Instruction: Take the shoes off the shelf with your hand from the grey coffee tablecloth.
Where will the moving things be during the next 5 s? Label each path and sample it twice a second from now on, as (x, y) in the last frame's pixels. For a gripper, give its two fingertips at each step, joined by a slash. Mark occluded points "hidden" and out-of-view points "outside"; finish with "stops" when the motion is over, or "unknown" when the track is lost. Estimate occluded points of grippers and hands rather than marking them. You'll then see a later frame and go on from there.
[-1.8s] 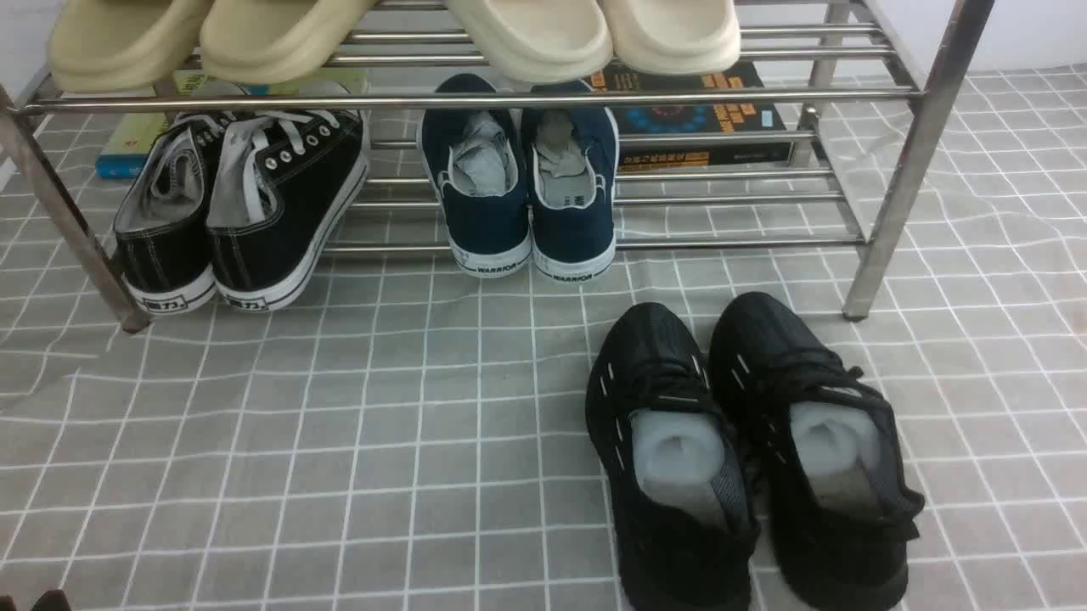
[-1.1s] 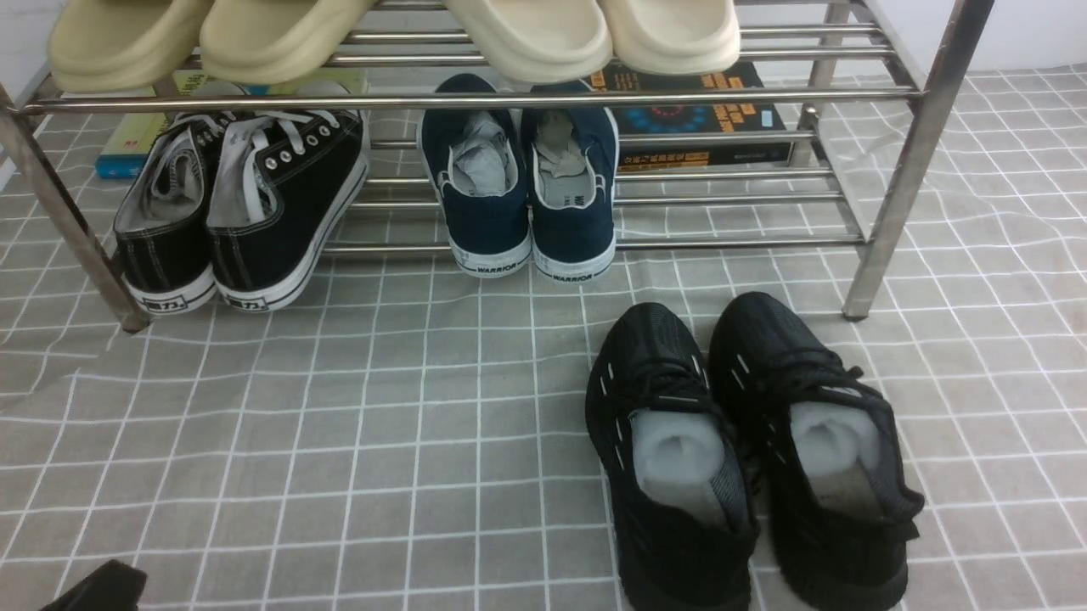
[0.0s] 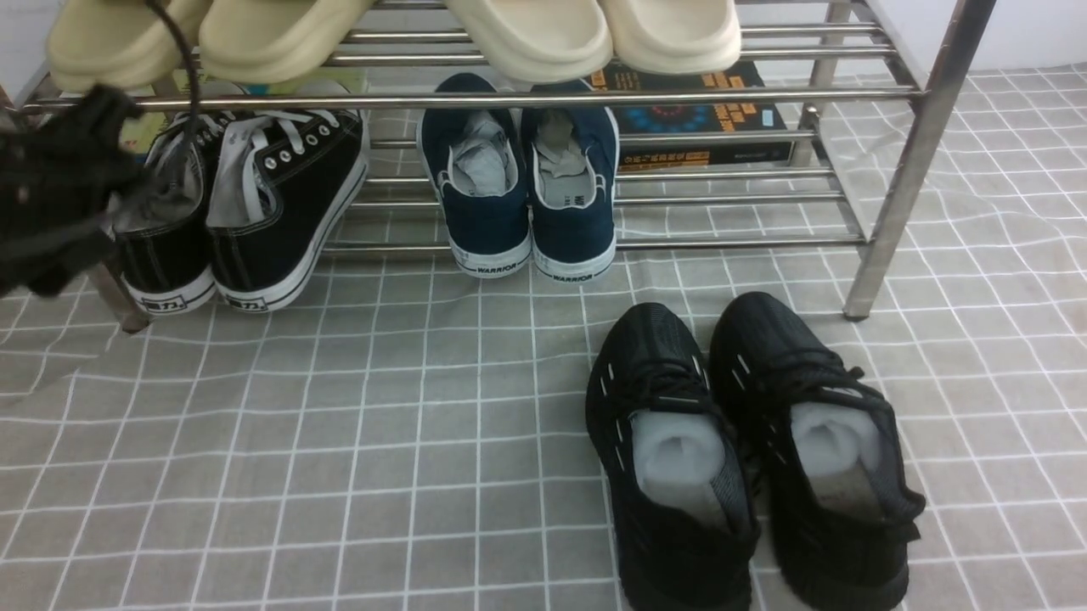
black canvas sneaker with white laces: (173, 209) (173, 209) (164, 228) (114, 333) (131, 417) (153, 462) stops
black canvas sneaker with white laces: (285, 200) (285, 200) (285, 200) (285, 200) (285, 200) (285, 200) (285, 200) (285, 200) (311, 214) (309, 280) (304, 353)
robot's left gripper: (106, 238)/(149, 180) (128, 270)/(173, 205) (129, 281)/(142, 267) (13, 368)/(28, 355) (46, 552)/(60, 537) outside/(67, 412) (141, 315)/(190, 268) (195, 257)/(234, 215) (236, 285)/(244, 277) (170, 380)/(178, 376) (232, 489)/(239, 483)

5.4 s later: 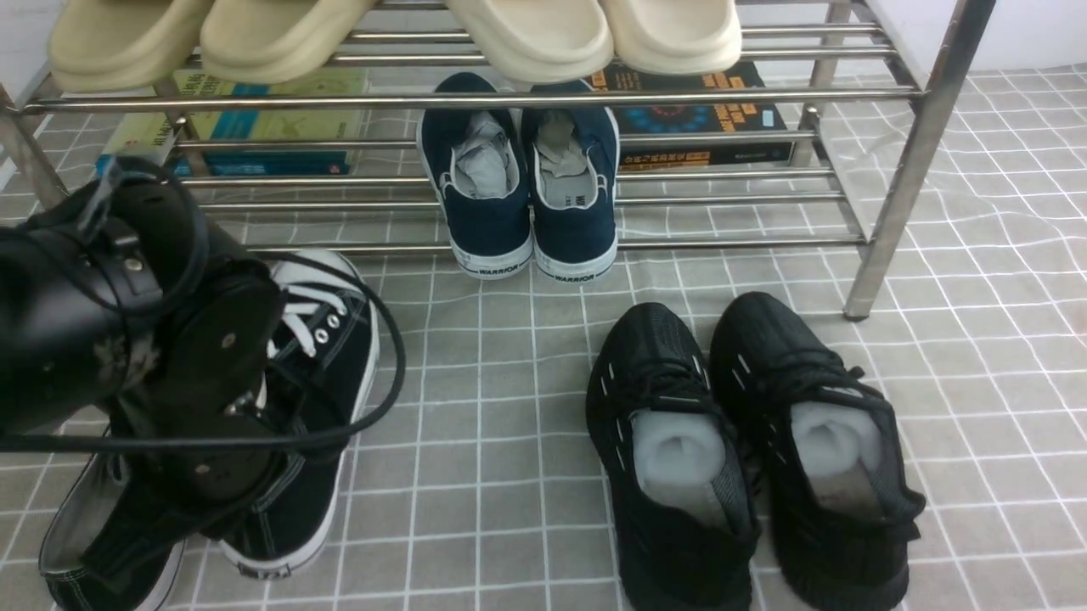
black canvas sneaker with white laces: (299, 412) (306, 441) (312, 464) stops
robot's left gripper: (227, 513)/(234, 505) (250, 538)/(259, 530) (224, 576)/(230, 570) (196, 592)/(249, 560) (200, 471)/(211, 469) (265, 552)/(265, 552) (259, 605)/(260, 605) (149, 538)/(152, 539) outside stops

